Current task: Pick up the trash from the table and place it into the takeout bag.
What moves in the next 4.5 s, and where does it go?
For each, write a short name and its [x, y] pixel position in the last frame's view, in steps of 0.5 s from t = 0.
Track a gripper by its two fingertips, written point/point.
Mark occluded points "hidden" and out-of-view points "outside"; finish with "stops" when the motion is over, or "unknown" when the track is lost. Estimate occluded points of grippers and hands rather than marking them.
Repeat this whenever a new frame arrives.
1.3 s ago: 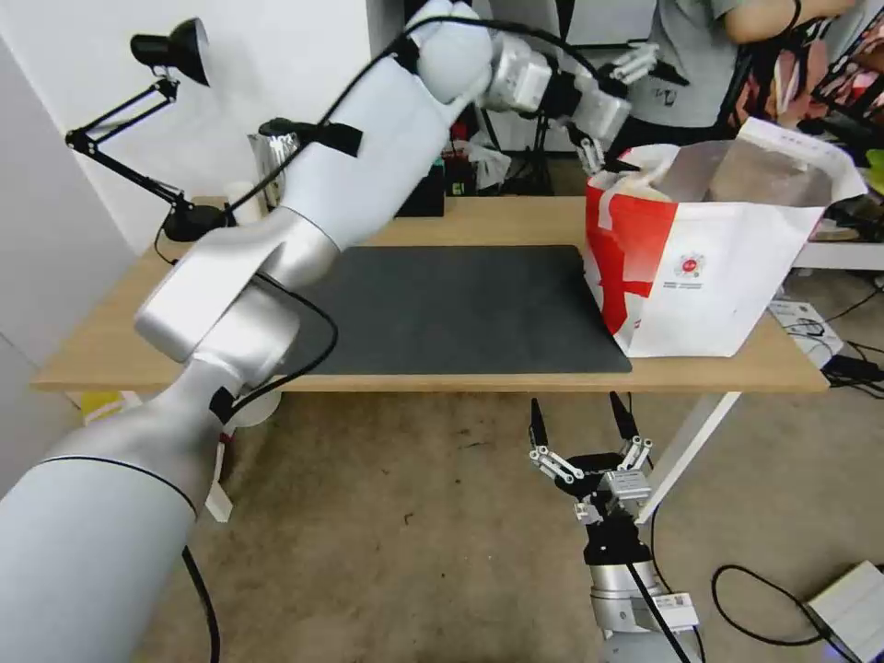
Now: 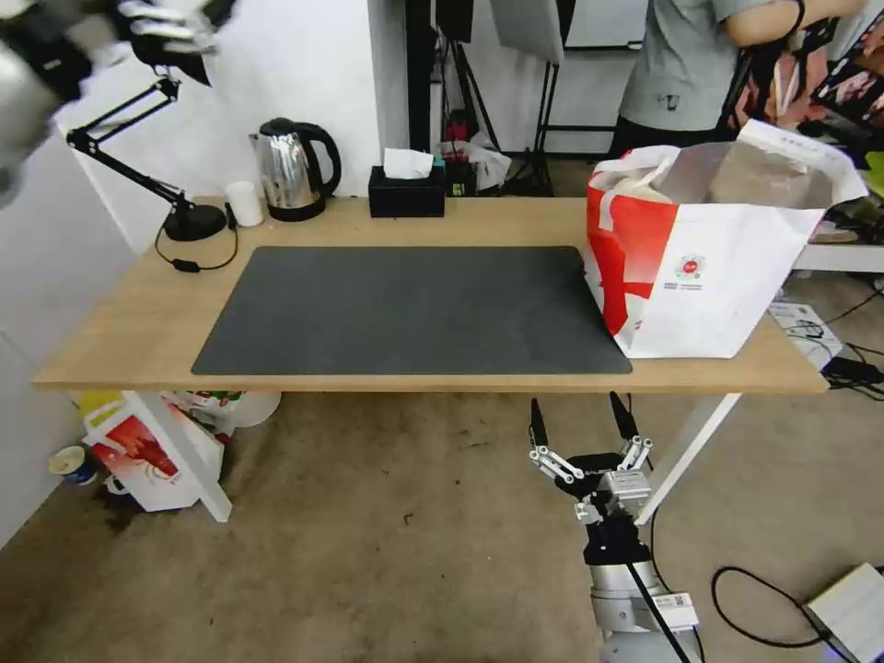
robot's left gripper: outside [21, 57]/[138, 118] [50, 286]/[146, 290] [95, 335]/[189, 339] [152, 360]/[240, 370] [191, 395]/[276, 404] [204, 402]/[286, 409] [218, 399]/[297, 408] [215, 391]/[295, 400] [211, 388]/[291, 397]

